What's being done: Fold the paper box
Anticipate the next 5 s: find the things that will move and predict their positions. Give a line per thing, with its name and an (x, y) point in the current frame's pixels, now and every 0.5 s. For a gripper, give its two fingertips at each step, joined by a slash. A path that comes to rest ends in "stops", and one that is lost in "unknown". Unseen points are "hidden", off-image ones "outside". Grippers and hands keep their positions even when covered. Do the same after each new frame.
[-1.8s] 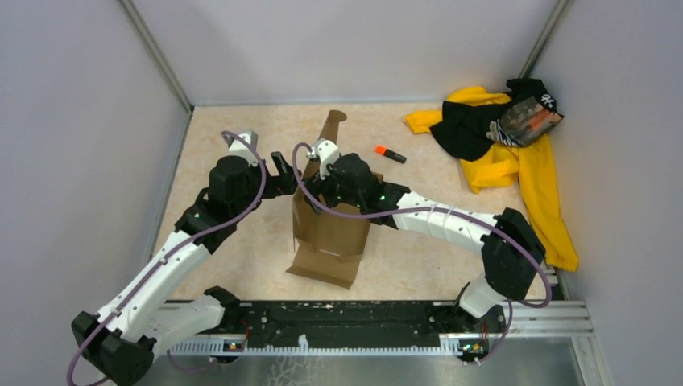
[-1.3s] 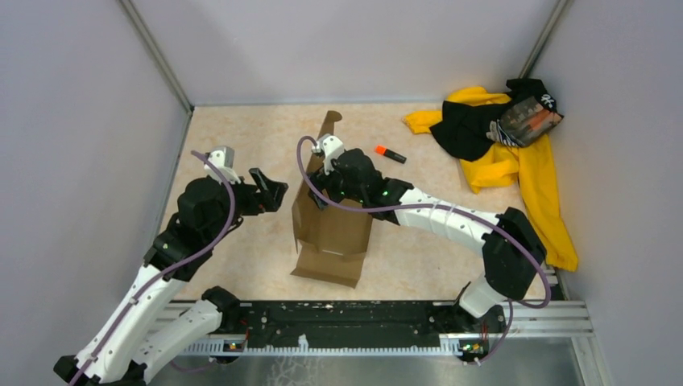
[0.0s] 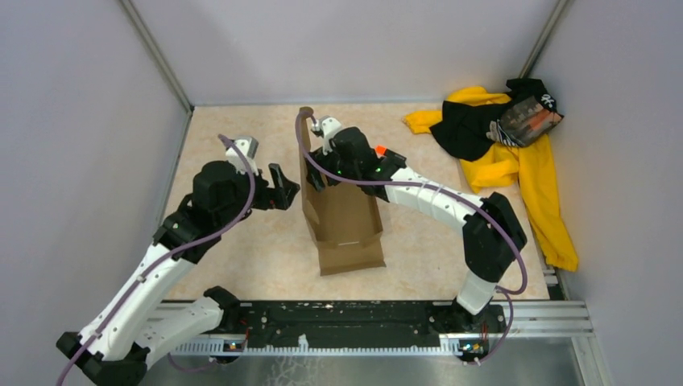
brown cardboard box: (340, 204) (343, 203) (344, 202) (346, 201) (356, 203) (368, 215) (368, 215) (368, 215) (368, 214) (367, 214) (362, 210)
robot's left gripper: (269, 182)/(298, 185) (275, 194)/(295, 191) (282, 189)/(301, 184) (293, 175)/(311, 170) (325, 147)/(342, 144) (309, 157)/(331, 153) (284, 155)/(311, 155) (306, 196)/(331, 210) (313, 222)/(337, 241) (306, 232)/(336, 247) (310, 225)/(325, 230)
robot's right gripper: (308, 178)/(328, 165) (318, 184)/(337, 173) (321, 180)/(339, 173) (327, 183)/(345, 178) (362, 193)/(382, 190) (367, 190)/(388, 187) (363, 192)/(383, 188) (357, 183)/(377, 179) stops

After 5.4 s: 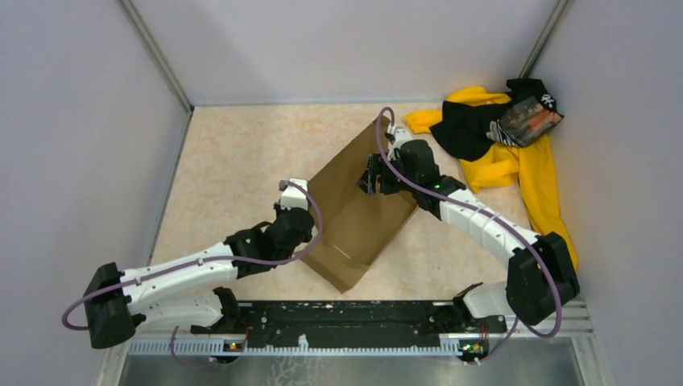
brown cardboard box: (357, 207) (354, 197) (347, 186) (346, 183) (345, 182) (345, 180) (345, 179) (346, 178) (347, 178) (351, 173) (355, 169)
robot's left gripper: (300, 212)/(307, 213) (298, 187)/(305, 188) (293, 169)/(301, 169) (288, 164)/(303, 164) (277, 164)/(297, 162) (264, 191)/(286, 186) (264, 212)/(269, 210) (268, 226)/(276, 222) (285, 222)/(293, 218) (292, 215)/(300, 211) (296, 206)/(307, 202)
robot's right gripper: (358, 182)/(378, 179) (381, 183)/(402, 179) (390, 180)/(407, 176) (393, 186)/(403, 182) stops

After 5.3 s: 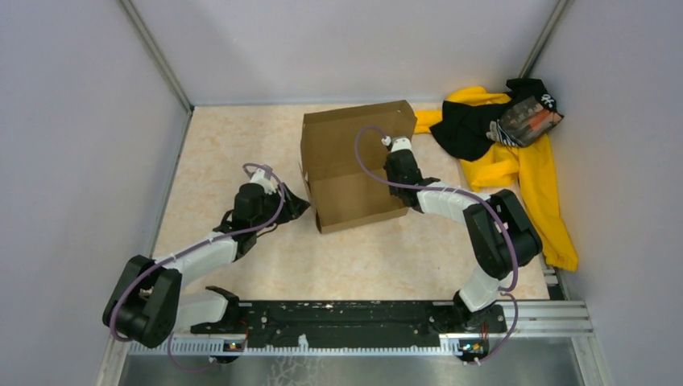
brown cardboard box: (357, 165) (356, 165) (355, 165) (349, 171) (343, 174) (341, 168) (342, 161) (343, 157) stops
robot's left gripper: (297, 206)/(309, 203) (301, 212)/(315, 209) (290, 198)/(309, 195) (279, 176)/(303, 175) (275, 162)/(295, 162) (285, 145)/(293, 146) (298, 137)/(304, 137) (304, 139)/(309, 138) (304, 142)/(308, 140) (304, 150)/(307, 146) (304, 152)/(306, 148)

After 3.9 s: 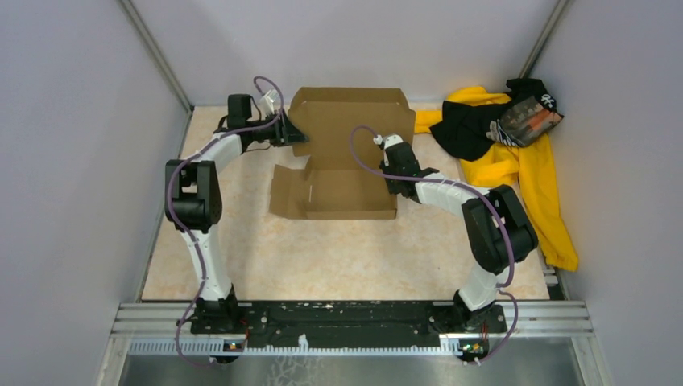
robot's left gripper: (304, 141)/(308, 139) (304, 150)/(308, 146) (304, 151)/(306, 147) (305, 157)/(306, 152) (306, 164)/(306, 158) (307, 168)/(305, 160) (296, 152)/(302, 143) (281, 160)/(291, 151) (268, 175)/(271, 173) (267, 192)/(269, 191) (290, 194)/(292, 192)

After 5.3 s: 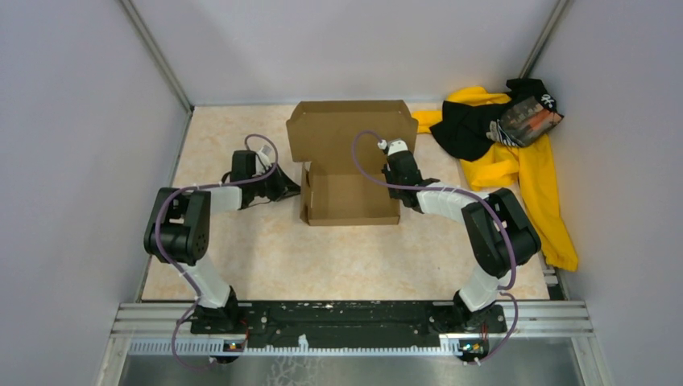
robot's left gripper: (301, 191)/(303, 189) (308, 191)/(312, 188) (306, 190)/(313, 186) (305, 187)/(313, 184) (308, 193)/(317, 190) (306, 192)/(317, 191) (301, 196)/(309, 196) (305, 195)/(305, 195) (299, 193)/(304, 194) (296, 200)/(301, 201) (299, 201)/(305, 202)

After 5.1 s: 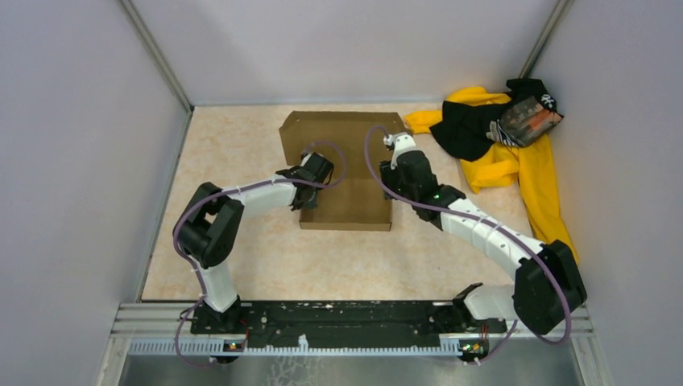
brown cardboard box: (346, 167) (345, 168) (344, 170) (342, 171) (338, 171) (336, 172) (336, 172) (336, 172) (333, 171) (319, 168) (305, 165)
robot's left gripper: (300, 201)/(305, 202) (301, 202)/(303, 202) (294, 204)/(306, 205) (294, 203)/(301, 204) (287, 203)/(295, 203) (281, 194)/(298, 194) (283, 176)/(303, 174) (264, 203)/(293, 198) (255, 210)/(283, 201) (258, 213)/(286, 203) (266, 214)/(293, 206)
robot's right gripper: (383, 183)/(395, 179) (366, 201)/(377, 196) (356, 209)/(365, 205) (356, 212)/(363, 209) (354, 212)/(361, 209) (345, 204)/(355, 198) (359, 152)/(380, 144) (399, 193)/(420, 191) (387, 204)/(406, 201) (363, 195)/(381, 192) (369, 180)/(388, 177)

